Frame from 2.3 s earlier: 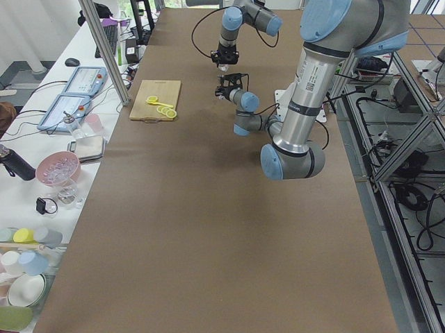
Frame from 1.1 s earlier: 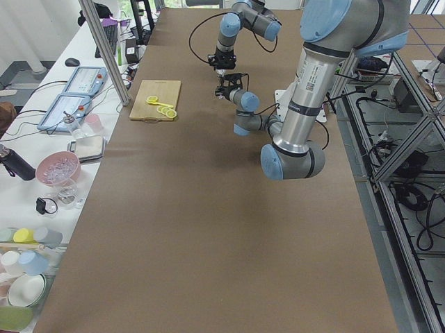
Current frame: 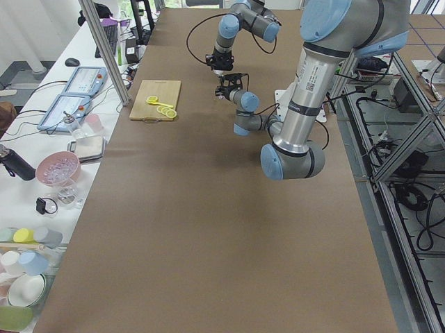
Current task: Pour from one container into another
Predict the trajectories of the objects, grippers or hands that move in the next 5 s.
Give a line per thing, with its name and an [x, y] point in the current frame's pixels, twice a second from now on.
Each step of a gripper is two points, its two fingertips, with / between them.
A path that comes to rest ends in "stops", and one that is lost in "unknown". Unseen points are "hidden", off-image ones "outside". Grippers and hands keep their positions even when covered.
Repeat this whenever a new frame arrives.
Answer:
small clear glass: [218, 72] [218, 72] [215, 69] [208, 64] [202, 60] [197, 56] [192, 52] [191, 47] [195, 42] [199, 37] [202, 35]
metal jigger: [221, 87] [221, 87] [221, 87] [221, 87] [221, 87] [217, 85] [212, 83] [207, 83] [202, 86] [197, 89] [192, 94]
robot's left gripper: [219, 88]/[222, 87] [218, 88]/[222, 87] [219, 88]/[222, 87] [219, 88]/[222, 87] [218, 88]/[222, 88] [218, 89]/[221, 88] [214, 86]/[217, 85] [205, 81]/[209, 81] [203, 87]/[206, 86] [197, 89]/[200, 89] [188, 93]/[191, 93]
robot's right gripper: [222, 71]/[214, 71] [222, 71]/[213, 71] [220, 70]/[212, 70] [216, 69]/[207, 68] [209, 66]/[200, 65] [202, 63]/[194, 61] [198, 60]/[189, 59] [195, 54]/[187, 52] [198, 45]/[191, 44] [203, 42]/[195, 41] [208, 42]/[201, 41]

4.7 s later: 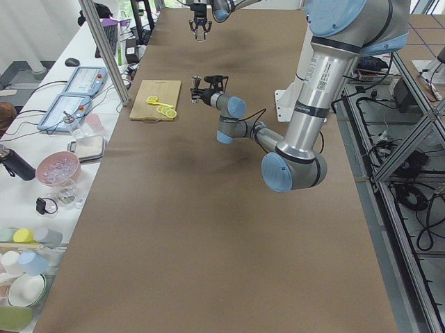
small clear glass: [200, 35] [203, 36] [205, 41] [208, 48] [210, 53] [212, 57] stops
metal jigger: [195, 90] [190, 96] [184, 107] [179, 118] [178, 120] [176, 121] [175, 120] [175, 119] [179, 120] [183, 122] [187, 124]
robot's left gripper: [193, 90]/[197, 90] [185, 98]/[188, 97] [175, 111]/[178, 109] [175, 121]/[177, 118] [175, 124]/[176, 121] [172, 124]/[173, 121] [172, 124]/[172, 120] [172, 123]/[172, 120] [175, 123]/[175, 120] [180, 126]/[180, 123] [182, 128]/[182, 125]
robot's right gripper: [205, 42]/[197, 41] [209, 42]/[202, 42] [209, 46]/[202, 45] [212, 54]/[205, 53] [215, 61]/[209, 59] [216, 63]/[210, 62] stops

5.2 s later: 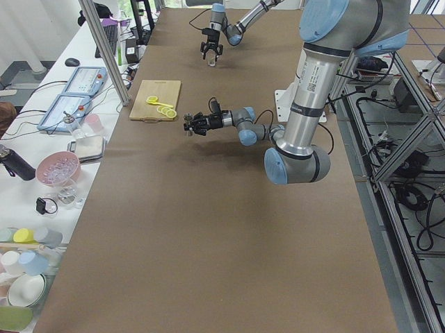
metal jigger: [188, 125] [191, 127] [194, 129] [195, 130] stops
robot's left gripper: [184, 129]/[184, 126] [187, 129]/[187, 126] [190, 131]/[190, 129] [193, 133]/[192, 130] [193, 133]/[192, 130] [193, 133]/[193, 130] [193, 135]/[193, 129] [195, 136]/[194, 127] [203, 133]/[202, 121] [211, 129]/[211, 116] [213, 119]/[214, 106]
robot's right gripper: [216, 64]/[206, 62] [216, 61]/[204, 59] [209, 50]/[197, 47] [201, 40]/[191, 37] [197, 31]/[191, 27] [200, 21]/[199, 17] [206, 17]/[207, 10] [210, 17]/[212, 10] stops

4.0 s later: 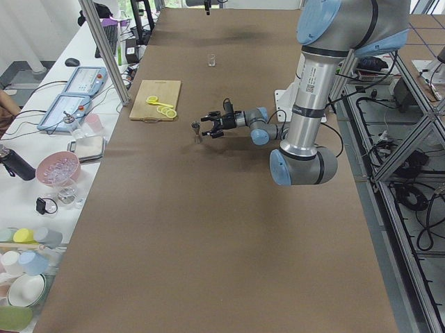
robot's left gripper: [203, 133]/[201, 121] [211, 129]/[211, 116] [213, 119]/[214, 106] [213, 109]/[216, 99] [209, 100]/[214, 93] [197, 94]/[204, 85] [181, 107]/[188, 97] [167, 131]/[174, 118] [168, 156]/[172, 139] [176, 181]/[178, 163] [188, 222]/[194, 200]

